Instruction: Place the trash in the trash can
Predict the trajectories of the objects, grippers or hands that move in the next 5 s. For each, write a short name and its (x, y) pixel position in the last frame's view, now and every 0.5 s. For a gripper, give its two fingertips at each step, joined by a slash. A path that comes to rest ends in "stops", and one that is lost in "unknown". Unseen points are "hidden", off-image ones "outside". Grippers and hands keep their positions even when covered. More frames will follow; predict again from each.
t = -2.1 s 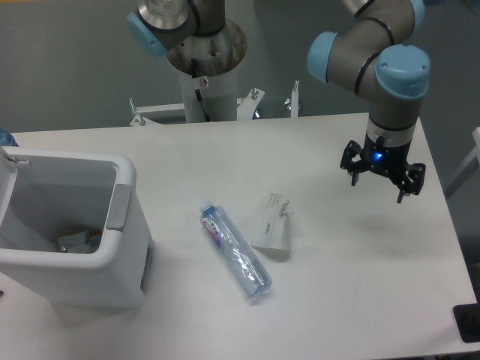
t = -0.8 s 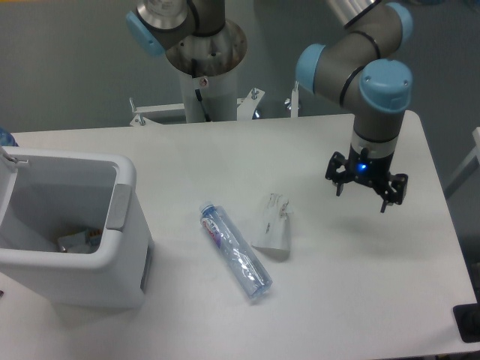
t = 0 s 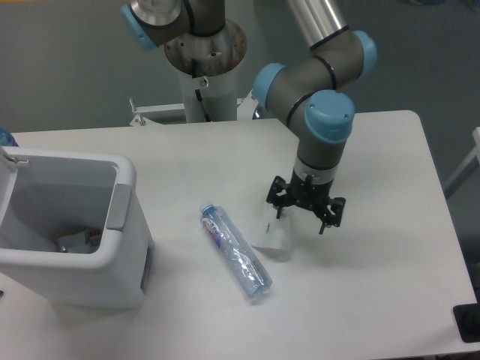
white paper wrapper: (274, 224) (274, 224) (277, 233) (288, 238) (264, 240) (230, 241) (196, 243) (129, 228) (73, 218) (85, 237) (85, 237)
gripper: (319, 230)/(280, 215) (300, 231)/(264, 219) (279, 230)/(279, 230) (291, 235)/(291, 235) (307, 250)/(307, 250) (299, 256)/(299, 256) (237, 248)/(237, 248) (108, 199)/(108, 199) (82, 203)/(52, 190) (104, 206)/(43, 181) (275, 226)/(217, 219)

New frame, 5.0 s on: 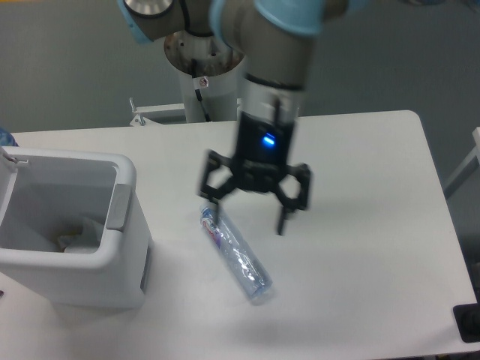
gripper: (275, 226)/(217, 219) (315, 252)/(265, 250) (311, 261)/(265, 260) (308, 258)/(264, 257) (304, 255)/(261, 255) (299, 257)/(257, 259) (293, 278)/(252, 288) (284, 281)/(245, 292) (275, 284)/(249, 291) (272, 284)/(251, 290) (276, 285)/(257, 290)

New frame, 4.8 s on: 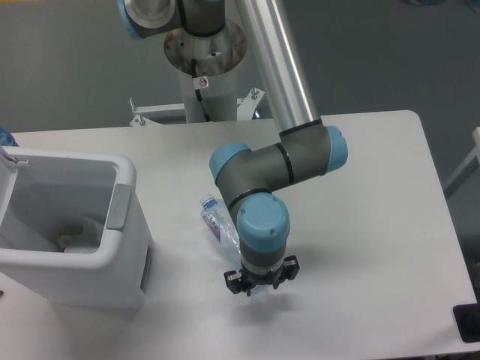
clear plastic bottle: (235, 247) (241, 246) (238, 247) (213, 243) (163, 209) (84, 216) (5, 223) (60, 228) (54, 242) stops
gripper: (270, 286)/(252, 290) (280, 289)/(260, 293) (282, 292)/(258, 295) (254, 291)/(225, 289) (190, 255)/(157, 245) (92, 243)/(59, 226) (13, 267)/outside (20, 281)/outside (62, 270)/(4, 229) (248, 276)/(188, 261) (348, 250)/(294, 248)

